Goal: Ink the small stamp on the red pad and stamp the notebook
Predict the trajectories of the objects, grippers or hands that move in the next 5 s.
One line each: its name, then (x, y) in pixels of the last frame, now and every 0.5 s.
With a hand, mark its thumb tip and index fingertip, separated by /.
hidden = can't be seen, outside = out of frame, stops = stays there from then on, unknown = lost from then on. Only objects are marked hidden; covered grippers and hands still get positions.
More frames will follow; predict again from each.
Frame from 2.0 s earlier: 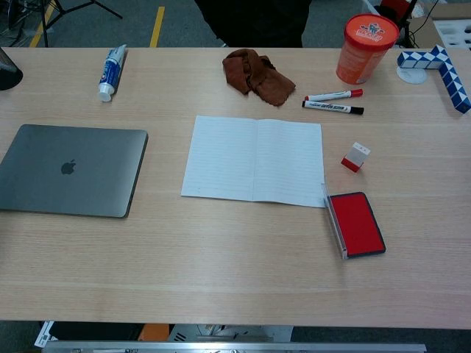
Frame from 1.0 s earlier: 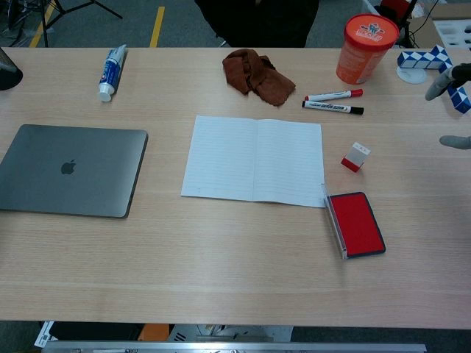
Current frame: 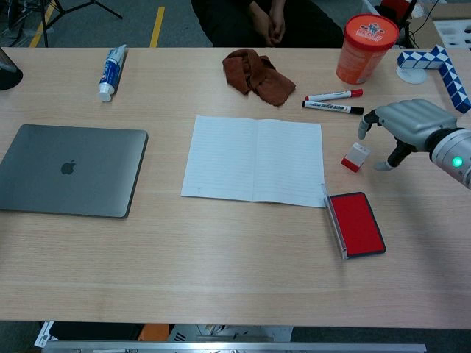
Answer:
small white and red stamp: (355, 157) (354, 159) (352, 160) (352, 160) (352, 160) (352, 162) (354, 159) (337, 145) (316, 157) (309, 162) (308, 165)
grey robot hand: (375, 167)/(361, 137) (370, 174)/(355, 144) (366, 174)/(352, 148) (361, 163)/(354, 149) (361, 163)/(355, 149) (358, 163)/(353, 151) (361, 159)/(355, 148) (344, 143)/(338, 133) (322, 155)/(314, 146) (314, 160)/(307, 152) (313, 163)/(306, 155)

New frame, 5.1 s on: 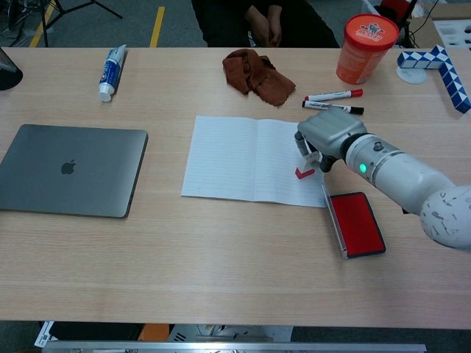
small white and red stamp: (308, 165) (307, 165) (306, 165) (311, 164) (316, 146) (310, 149) (306, 152) (305, 153) stops
grey robot hand: (313, 164)/(305, 155) (313, 165)/(305, 156) (311, 166)/(304, 157) (316, 163)/(308, 153) (322, 146)/(315, 136) (315, 148)/(308, 138) (311, 152)/(304, 142) (308, 154)/(302, 144) (305, 157)/(298, 146) (308, 156)/(300, 145) (309, 158)/(301, 148)
human hand on the left: (269, 33)/(267, 46) (269, 33)/(267, 46) (269, 33)/(267, 46) (269, 33)/(268, 46) (272, 31)/(273, 45) (273, 29)/(276, 43) (273, 29)/(276, 43) (274, 29)/(277, 43) stops
human hand on the right: (270, 35)/(272, 46) (270, 35)/(272, 46) (270, 35)/(272, 46) (271, 35)/(273, 46) (273, 33)/(276, 43) (274, 32)/(277, 42) (275, 32)/(278, 42) (275, 32)/(278, 42) (277, 32)/(280, 42) stops

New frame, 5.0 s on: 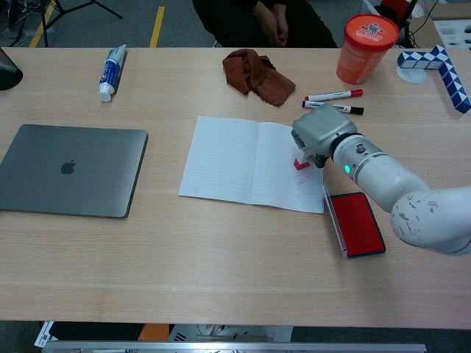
small white and red stamp: (304, 157) (307, 156) (318, 136) (314, 134) (309, 138) (310, 138) (309, 138) (309, 137) (309, 137) (323, 135) (344, 133)
grey robot hand: (309, 158)/(301, 148) (312, 156)/(304, 145) (323, 137)/(315, 125) (318, 134)/(311, 123) (313, 138)/(307, 129) (314, 140)/(308, 130) (314, 140)/(308, 130) (314, 140)/(307, 130) (314, 140)/(307, 130) (328, 137)/(321, 126) (349, 135)/(341, 123)

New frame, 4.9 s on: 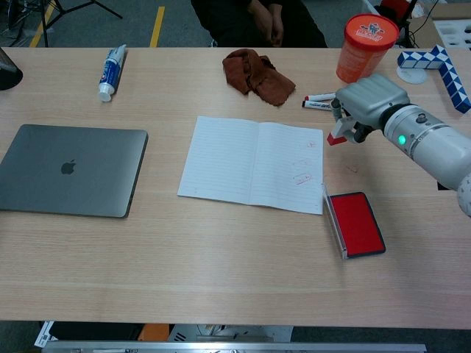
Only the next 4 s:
small white and red stamp: (341, 131) (355, 142) (353, 148) (353, 146) (354, 148) stops
grey robot hand: (346, 133)/(339, 121) (361, 145)/(353, 132) (359, 149)/(352, 138) (361, 143)/(353, 140) (360, 144)/(354, 141) (362, 150)/(355, 138) (375, 142)/(362, 124) (452, 103)/(444, 76) outside
human hand on the left: (272, 31)/(273, 44) (272, 31)/(273, 44) (272, 31)/(273, 44) (272, 31)/(273, 44) (272, 31)/(274, 44) (278, 31)/(279, 45) (291, 35)/(290, 47) (292, 39)/(290, 49) (289, 39)/(288, 49)
human hand on the right: (274, 34)/(276, 44) (274, 34)/(276, 44) (274, 34)/(276, 44) (274, 34)/(276, 44) (275, 34)/(277, 44) (280, 36)/(283, 45) (293, 37)/(297, 47) (294, 42)/(298, 50) (291, 42)/(295, 50)

